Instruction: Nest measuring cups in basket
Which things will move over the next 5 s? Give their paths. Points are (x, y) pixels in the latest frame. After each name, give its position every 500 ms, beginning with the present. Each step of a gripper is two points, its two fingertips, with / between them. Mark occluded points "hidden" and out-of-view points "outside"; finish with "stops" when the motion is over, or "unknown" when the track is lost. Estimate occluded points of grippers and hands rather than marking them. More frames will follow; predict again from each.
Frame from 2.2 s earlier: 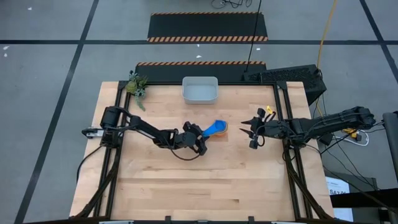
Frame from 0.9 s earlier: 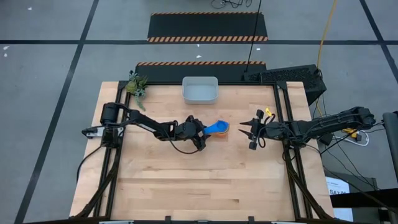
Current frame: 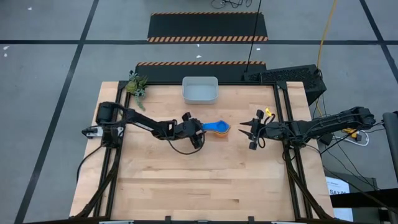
robot's left gripper: (203, 124)/(206, 132) (197, 127)/(196, 136) (205, 125)/(202, 133) stops
robot's right gripper: (239, 129)/(240, 124) (239, 129)/(240, 124) (238, 128)/(240, 123) (237, 124)/(238, 122) (230, 124)/(230, 123) (226, 126)/(226, 126) stops

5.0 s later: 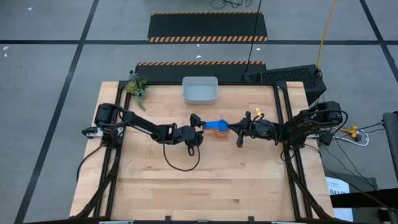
robot's right gripper: (228, 126)/(228, 126) (228, 126)/(228, 126) (228, 126)/(228, 126) (228, 126)/(228, 126) (228, 126)/(228, 126) (227, 125)/(227, 125) (229, 127)/(230, 122) (230, 136)/(231, 125) (228, 134)/(228, 125) stops

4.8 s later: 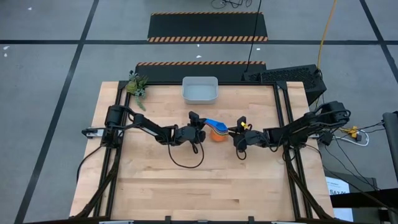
robot's left gripper: (206, 121)/(206, 124) (207, 122)/(207, 125) (207, 122)/(207, 125) (207, 122)/(207, 125) (207, 122)/(207, 125) (207, 122)/(207, 124) (206, 121)/(206, 123) (206, 124)/(206, 129) (204, 121)/(204, 129) (201, 120)/(200, 129) (206, 116)/(207, 127)
robot's right gripper: (227, 132)/(227, 129) (229, 134)/(229, 126) (229, 140)/(228, 130) (220, 137)/(221, 128) (218, 142)/(219, 134) (217, 140)/(218, 133) (218, 136)/(218, 132) (218, 136)/(219, 133) (219, 137)/(220, 133) stops

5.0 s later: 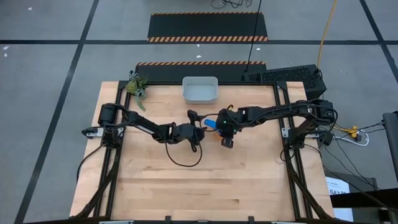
blue measuring cup: (215, 125) (216, 126) (216, 126) (217, 127) (215, 123) (212, 118) (208, 109) (206, 116) (205, 123) (205, 125) (205, 128)
orange measuring cup: (219, 133) (219, 134) (219, 135) (218, 136) (216, 132) (213, 126) (209, 118) (208, 126) (206, 133) (205, 136) (205, 139)
robot's left gripper: (206, 116)/(207, 127) (212, 118)/(213, 127) (214, 117)/(213, 124) (214, 121)/(213, 123) (213, 119)/(212, 122) (204, 110)/(204, 113) (198, 98)/(199, 101) (197, 117)/(198, 121) (198, 120)/(199, 123) stops
robot's right gripper: (222, 136)/(223, 133) (220, 136)/(221, 133) (221, 136)/(221, 133) (220, 136)/(221, 133) (227, 133)/(228, 125) (234, 124)/(238, 115) (227, 126)/(230, 116) (217, 128)/(221, 117) (215, 133)/(217, 121) (211, 137)/(211, 125) (213, 142)/(211, 129)

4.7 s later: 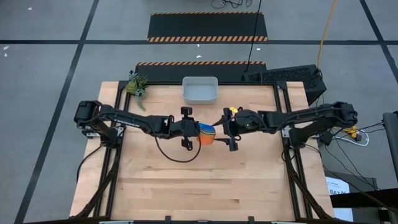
robot's left gripper: (199, 122)/(199, 126) (199, 122)/(199, 126) (200, 123)/(199, 126) (200, 122)/(200, 128) (199, 125)/(199, 131) (192, 123)/(192, 134) (192, 121)/(196, 132) (194, 124)/(195, 133) (191, 122)/(189, 131) stops
robot's right gripper: (214, 139)/(212, 126) (212, 142)/(209, 131) (209, 139)/(208, 133) (210, 138)/(208, 133) (211, 139)/(209, 134) (212, 139)/(211, 134) (212, 139)/(211, 134) (213, 140)/(211, 135) (213, 140)/(211, 135) (213, 142)/(210, 138) (209, 140)/(206, 137)

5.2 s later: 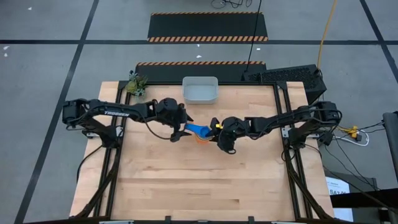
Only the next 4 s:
robot's left gripper: (193, 121)/(191, 135) (193, 125)/(191, 138) (193, 124)/(192, 132) (194, 127)/(191, 137) (196, 129)/(194, 138) (194, 130)/(193, 135) (195, 122)/(193, 134) (184, 120)/(184, 133) (189, 119)/(188, 131)

